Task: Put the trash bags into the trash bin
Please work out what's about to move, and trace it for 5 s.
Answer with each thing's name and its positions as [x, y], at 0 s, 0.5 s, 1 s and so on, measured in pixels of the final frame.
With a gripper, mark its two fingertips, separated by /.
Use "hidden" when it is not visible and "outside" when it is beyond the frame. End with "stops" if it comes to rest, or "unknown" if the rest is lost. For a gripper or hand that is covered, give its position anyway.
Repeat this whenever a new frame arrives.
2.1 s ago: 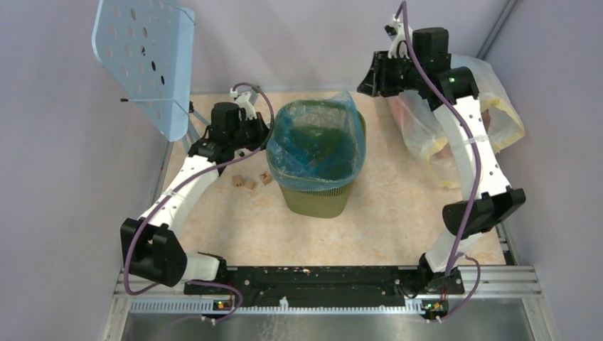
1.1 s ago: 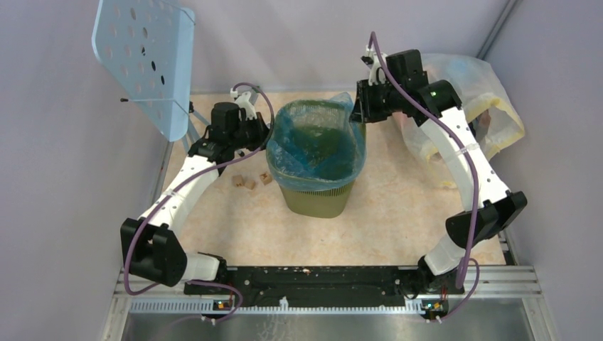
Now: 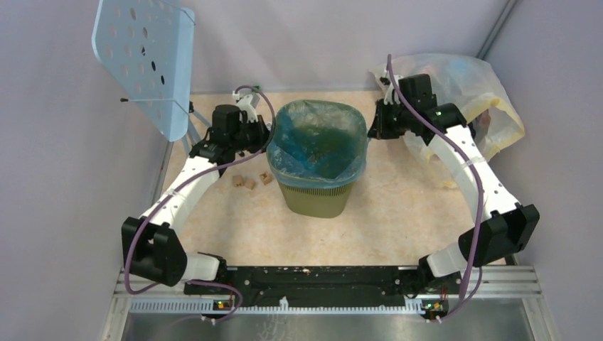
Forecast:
robot's left gripper: [279, 142]/[279, 142] [278, 149]/[279, 149] [261, 151]/[270, 149] [258, 166]/[268, 163] [263, 169]/[271, 167] [264, 171]/[272, 168] [265, 171]/[273, 168] [268, 177]/[276, 174] [266, 177]/[274, 174] [264, 176]/[273, 174] [258, 174]/[267, 172]
robot's right gripper: [369, 134]/[369, 134] [374, 138]/[379, 138] [374, 157]/[385, 159] [362, 168]/[366, 172] [364, 166]/[366, 169] [361, 166]/[362, 167] [359, 177]/[359, 177] [356, 182]/[358, 186] [365, 176]/[370, 179] [359, 182]/[361, 184] [368, 175]/[379, 180]

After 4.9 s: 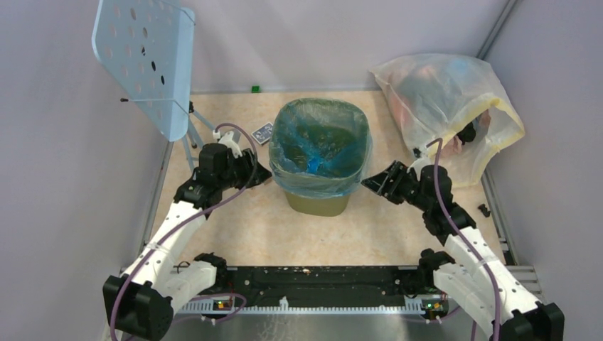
robot's left gripper: [260, 176]/[270, 173] [252, 159]/[262, 156] [271, 162]/[279, 159] [263, 164]/[276, 160] [253, 158]/[270, 154] [251, 158]/[270, 155] [255, 158]/[275, 156] [255, 155]/[275, 153] [254, 152]/[274, 149] stops
robot's right gripper: [364, 180]/[374, 185] [377, 151]/[387, 155] [363, 153]/[369, 157] [374, 149]/[385, 154] [361, 106]/[361, 106] [317, 147]/[317, 147] [327, 176]/[327, 176] [326, 189]/[326, 189] [325, 193]/[325, 193] [324, 194]/[324, 194] [321, 183]/[321, 183]

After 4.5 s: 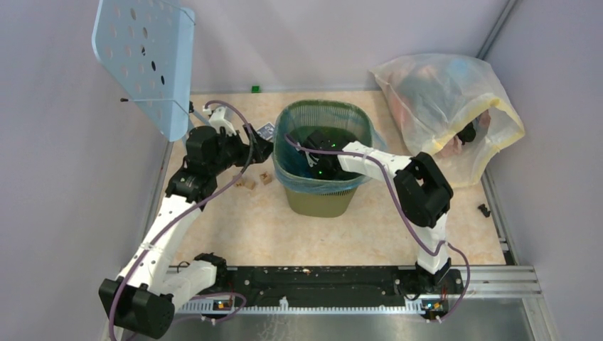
blue plastic trash bag: [325, 148] [324, 148] [323, 148] [323, 148] [324, 148] [324, 147] [324, 141] [324, 135] stops
olive green trash bin: [322, 156] [321, 156] [320, 156] [320, 156] [320, 156] [320, 156] [321, 150] [322, 145] stops
robot's left gripper: [254, 147]/[274, 145] [256, 149]/[275, 145] [249, 150]/[270, 148] [241, 157]/[264, 161] [257, 183]/[275, 194] [268, 193]/[283, 200] [277, 188]/[292, 195] [282, 174]/[298, 181] [253, 171]/[275, 174] [234, 168]/[259, 168] [222, 168]/[246, 168]
robot's right gripper: [324, 194]/[324, 194] [320, 182]/[320, 182] [319, 141]/[324, 138] [342, 155]/[365, 136] [356, 194]/[375, 177] [343, 204]/[361, 190] [338, 195]/[356, 182] [353, 171]/[374, 164] [384, 173]/[411, 172] [403, 167]/[431, 170] [410, 162]/[436, 167]

